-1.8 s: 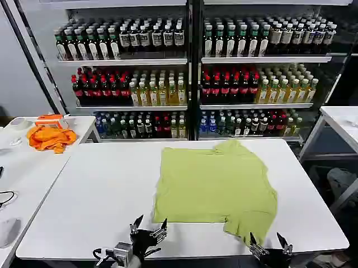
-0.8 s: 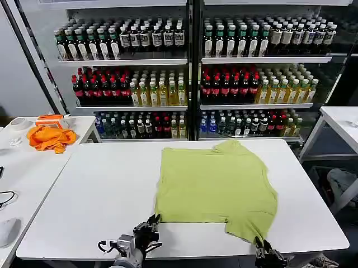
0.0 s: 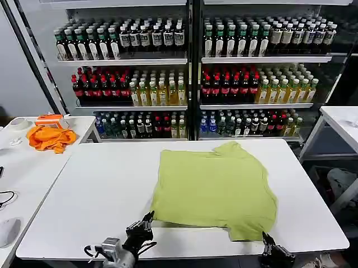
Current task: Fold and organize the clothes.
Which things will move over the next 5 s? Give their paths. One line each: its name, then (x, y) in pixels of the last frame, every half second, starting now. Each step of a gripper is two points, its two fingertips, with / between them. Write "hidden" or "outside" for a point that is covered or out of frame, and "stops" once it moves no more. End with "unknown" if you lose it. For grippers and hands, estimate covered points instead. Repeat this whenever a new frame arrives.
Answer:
green t-shirt: (215, 190) (211, 186) (208, 182) (209, 182) (209, 182) (210, 183) (211, 183) (207, 189) (202, 197) (198, 203) (199, 205)
robot's left gripper: (153, 214)/(153, 214) (145, 205)/(146, 205) (150, 196)/(150, 196) (145, 196)/(162, 197) (144, 199)/(162, 200) (154, 202)/(155, 202) (156, 206)/(157, 206) (155, 209)/(156, 209) (139, 220)/(145, 220) (123, 224)/(143, 226) (122, 211)/(142, 212)
robot's right gripper: (264, 226)/(264, 226) (262, 204)/(262, 204) (257, 189)/(257, 189) (242, 192)/(262, 190) (252, 201)/(272, 200) (263, 209)/(263, 209) (262, 211)/(262, 211) (257, 217)/(257, 217) (247, 227)/(259, 225) (250, 220)/(272, 216) (252, 204)/(274, 200)

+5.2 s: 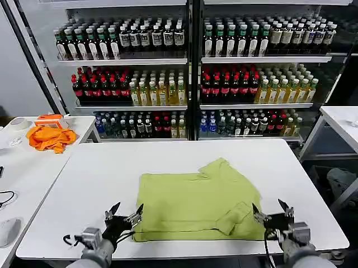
green t-shirt: (199, 205) (199, 205) (199, 205) (199, 205) (199, 205) (198, 204) (197, 205) (197, 208) (196, 213) (195, 216) (195, 216)
robot's left gripper: (124, 203)/(143, 204) (132, 183)/(150, 184) (141, 174)/(151, 175) (148, 178)/(148, 178) (149, 179)/(149, 179) (147, 174)/(147, 174) (142, 173)/(143, 173) (139, 186)/(139, 186) (140, 199)/(140, 199) (138, 205)/(142, 205) (131, 202)/(149, 204)
robot's right gripper: (248, 193)/(269, 190) (228, 170)/(245, 168) (215, 159)/(231, 158) (219, 160)/(219, 160) (217, 161)/(217, 161) (219, 157)/(219, 157) (225, 160)/(225, 160) (235, 174)/(235, 174) (242, 185)/(242, 185) (231, 191)/(249, 190) (231, 192)/(251, 191)

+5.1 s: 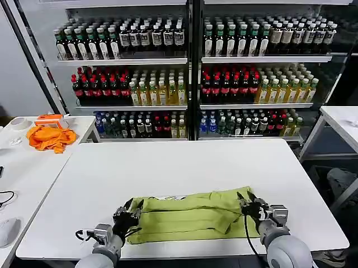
green t-shirt: (195, 216) (195, 216) (195, 216) (194, 216) (194, 216) (194, 216) (161, 213) (140, 209) (152, 209) (161, 210) (163, 210)
robot's left gripper: (130, 201)/(148, 203) (130, 208)/(150, 207) (133, 214)/(153, 212) (142, 214)/(143, 214) (143, 215)/(143, 215) (140, 215)/(140, 215) (110, 207)/(110, 206) (81, 186)/(82, 186) (134, 185)/(135, 185) (171, 195)/(183, 190) (178, 199)/(194, 196)
robot's right gripper: (232, 192)/(252, 191) (236, 195)/(256, 194) (239, 197)/(259, 195) (239, 197)/(259, 195) (241, 197)/(262, 196) (243, 196)/(263, 194) (242, 194)/(263, 192) (242, 195)/(262, 194) (245, 193)/(265, 191) (246, 191)/(266, 189) (247, 189)/(267, 187)

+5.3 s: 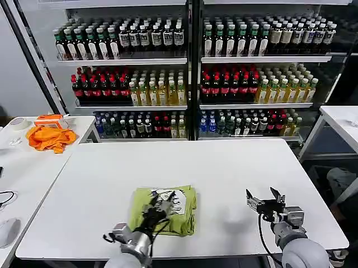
green t-shirt: (164, 210) (164, 210) (164, 210) (164, 210) (167, 210) (168, 210) (136, 200) (62, 175) (68, 184) (115, 196) (143, 195)
robot's left gripper: (160, 197)/(176, 194) (129, 198)/(147, 195) (132, 205)/(149, 202) (137, 206)/(151, 202) (149, 205)/(149, 205) (150, 205)/(150, 205) (133, 193)/(133, 192) (48, 164)/(48, 164) (76, 175)/(76, 175) (143, 187)/(143, 187) (164, 185)/(182, 191)
robot's right gripper: (246, 189)/(266, 187) (247, 190)/(267, 188) (247, 190)/(268, 189) (249, 191)/(270, 189) (249, 191)/(270, 189) (249, 189)/(270, 187) (249, 186)/(270, 184) (246, 181)/(267, 180) (248, 183)/(268, 182) (250, 184)/(271, 183) (248, 182)/(269, 180)

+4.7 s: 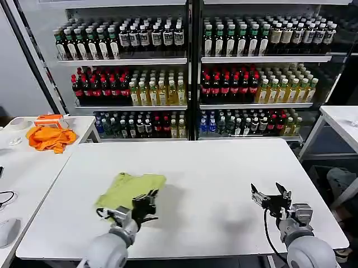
green t-shirt: (130, 195) (145, 197) (148, 199) (148, 199) (148, 199) (147, 199) (165, 192) (187, 183) (192, 182) stops
robot's left gripper: (150, 188)/(165, 193) (164, 182)/(182, 186) (128, 179)/(148, 179) (111, 186)/(131, 183) (109, 189)/(130, 186) (109, 190)/(130, 186) (110, 190)/(131, 186) (113, 190)/(133, 187) (115, 190)/(136, 189) (119, 189)/(142, 190) (112, 187)/(135, 190)
robot's right gripper: (251, 183)/(272, 182) (243, 180)/(264, 179) (204, 178)/(222, 179) (175, 187)/(192, 187) (172, 197)/(172, 197) (171, 198)/(171, 198) (183, 190)/(183, 190) (207, 174)/(209, 173) (212, 164)/(229, 160) (230, 172)/(250, 169) (253, 180)/(275, 178)

